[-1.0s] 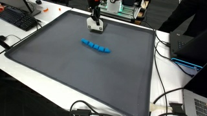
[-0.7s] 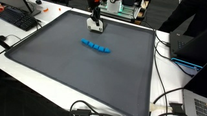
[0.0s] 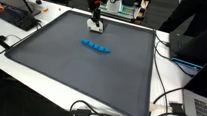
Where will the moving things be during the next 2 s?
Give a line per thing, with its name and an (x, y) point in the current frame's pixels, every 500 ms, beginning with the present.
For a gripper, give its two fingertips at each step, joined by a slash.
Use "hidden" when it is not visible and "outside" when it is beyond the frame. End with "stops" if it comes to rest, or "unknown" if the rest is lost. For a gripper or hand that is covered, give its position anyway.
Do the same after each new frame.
gripper: (98, 26)/(98, 27) (99, 25)/(98, 28) (97, 17)/(95, 23) (93, 4)/(97, 11) (92, 0)/(102, 5)

